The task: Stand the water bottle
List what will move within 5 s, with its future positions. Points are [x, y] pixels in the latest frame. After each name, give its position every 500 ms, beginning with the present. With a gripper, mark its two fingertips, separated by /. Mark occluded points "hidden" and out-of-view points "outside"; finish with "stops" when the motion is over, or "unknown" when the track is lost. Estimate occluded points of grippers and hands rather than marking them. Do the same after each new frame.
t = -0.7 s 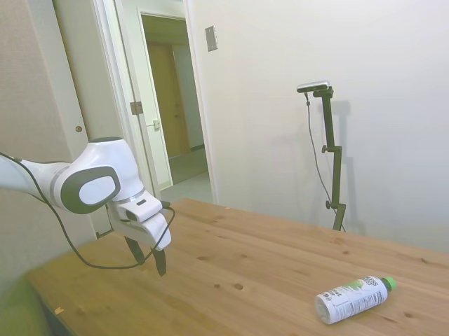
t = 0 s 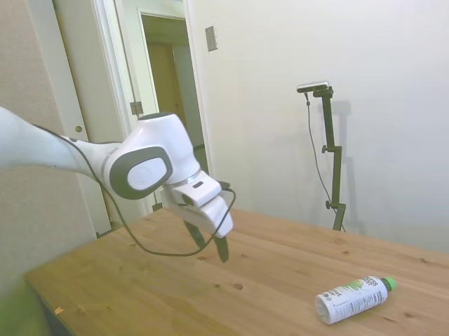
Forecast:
white plastic bottle with green cap: [354, 299] [354, 299] [354, 299] [354, 299] [354, 299] [354, 299] [352, 297] [347, 291] [323, 231] [303, 221] [283, 224]
gripper: [224, 259]/[203, 247] [286, 255]/[261, 242] [364, 264]/[335, 247] [402, 278]/[371, 261] [402, 293]/[373, 275] [400, 300]/[372, 281] [397, 297]/[382, 286] [386, 285]/[378, 279] [349, 204]/[343, 200] [309, 192]/[305, 189] [287, 197]/[283, 194]

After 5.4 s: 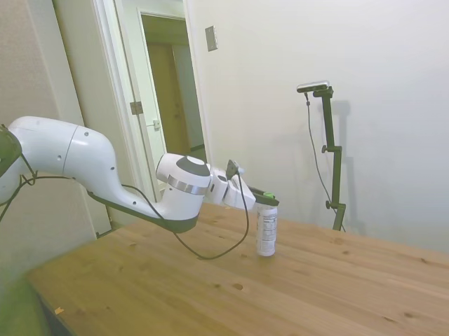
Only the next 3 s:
gripper: [275, 203]/[273, 200] [278, 206]/[275, 203] [276, 213]/[272, 207] [269, 210]/[260, 199] [252, 209]/[238, 199] [216, 234]/[199, 223] [211, 244]/[189, 232]

